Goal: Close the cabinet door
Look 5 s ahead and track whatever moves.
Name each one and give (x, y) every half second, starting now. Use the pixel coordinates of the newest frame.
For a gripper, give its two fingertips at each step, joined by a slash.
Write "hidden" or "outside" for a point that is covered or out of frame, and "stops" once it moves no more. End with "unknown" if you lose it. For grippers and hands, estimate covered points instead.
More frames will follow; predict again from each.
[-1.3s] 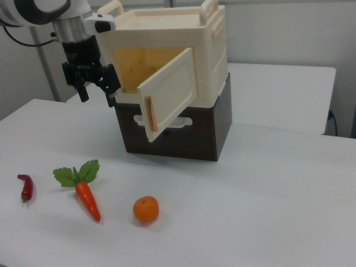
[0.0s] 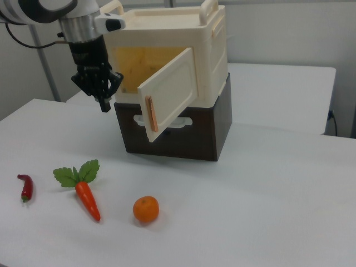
cream cabinet door with copper handle: (169, 93) (169, 93) (169, 93) (169, 93) (167, 92) (161, 89) (158, 83) (154, 77) (155, 73) stops
gripper: (107, 111)/(107, 111) (124, 110)/(123, 110) (171, 110)/(170, 110) (196, 109)/(196, 109) (180, 107)/(179, 107) (162, 101)/(162, 101) (138, 94)/(137, 95) (133, 85)/(133, 85) (133, 82)/(133, 82) (136, 80)/(135, 80) (132, 81)/(131, 81)

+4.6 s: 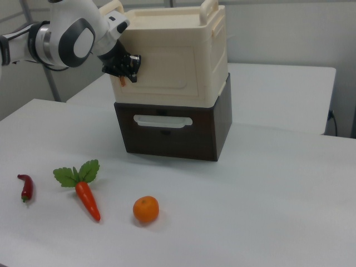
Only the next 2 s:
gripper: (136, 80)/(135, 80) (127, 84)/(126, 84) (104, 104)/(102, 103) (110, 122)/(93, 114) (114, 122)/(92, 112)

